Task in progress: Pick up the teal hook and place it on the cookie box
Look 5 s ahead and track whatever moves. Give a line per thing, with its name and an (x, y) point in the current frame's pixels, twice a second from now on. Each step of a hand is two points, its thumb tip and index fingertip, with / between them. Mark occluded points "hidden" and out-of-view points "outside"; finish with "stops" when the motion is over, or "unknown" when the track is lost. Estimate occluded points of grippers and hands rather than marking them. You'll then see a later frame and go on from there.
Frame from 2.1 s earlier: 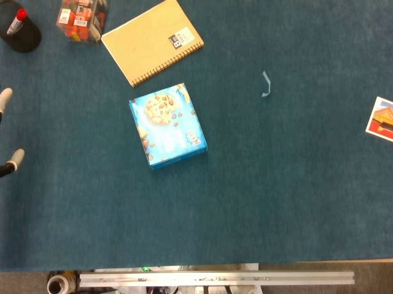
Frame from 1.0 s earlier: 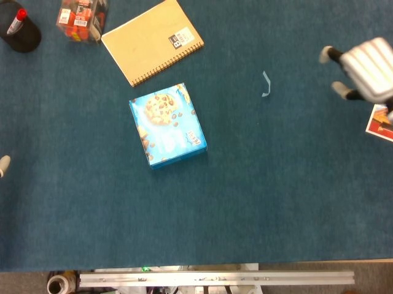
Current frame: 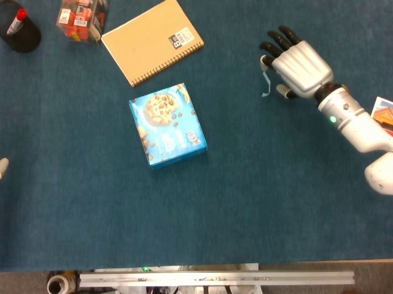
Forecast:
teal hook: (267, 84) (267, 84) (267, 84) (267, 84) (267, 84) (267, 84) (266, 82) (248, 79) (216, 90) (188, 104) (178, 113)
left robot hand: (6, 159)/(0, 99) (5, 159)/(0, 99) (2, 160)/(0, 100) (1, 160)/(0, 100) outside outside outside (2, 163)/(0, 104) (4, 167)/(0, 107) (4, 172)/(0, 112) outside
right robot hand: (278, 87)/(264, 69) (278, 89)/(265, 76) (274, 91)/(263, 80) (270, 89)/(260, 80) (270, 88)/(261, 80) (269, 88)/(261, 80) (268, 86)/(262, 80) (250, 82)/(245, 78) (217, 93)/(212, 89) (189, 107)/(183, 103) (174, 112)/(166, 106)

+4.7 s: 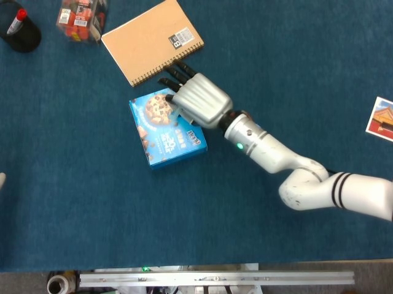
teal hook: (179, 109) (177, 115) (175, 118) (174, 120) stops
left robot hand: (3, 174)/(0, 114) outside outside (1, 174)/(0, 114) (7, 164)/(0, 107) (47, 153)/(63, 105) (90, 138)/(115, 118) (130, 137)/(160, 113) (149, 143)/(174, 124) (146, 145)/(170, 130) (146, 145)/(169, 131)
right robot hand: (180, 111)/(174, 107) (171, 112)/(161, 106) (178, 113)/(168, 105) (185, 112)/(173, 100) (196, 93)/(182, 78) (259, 74)/(247, 55) (291, 61)/(282, 51) (306, 62)/(296, 56) (317, 64)/(307, 58) (321, 63)/(312, 58) (324, 62)/(314, 57)

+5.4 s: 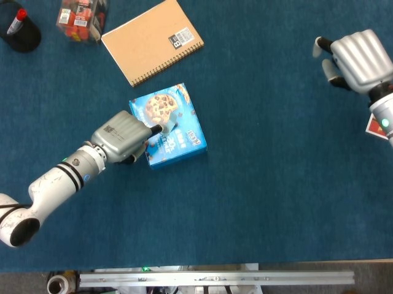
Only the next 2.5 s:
left robot hand: (146, 145)/(168, 132) (141, 149)/(163, 134) (140, 149)/(163, 134) (139, 148)/(161, 132) (98, 123)/(119, 97) (32, 121)/(22, 79)
right robot hand: (325, 61)/(316, 56) (326, 61)/(317, 55) (327, 60)/(317, 55) (330, 59)/(321, 54) (362, 62)/(354, 49) outside

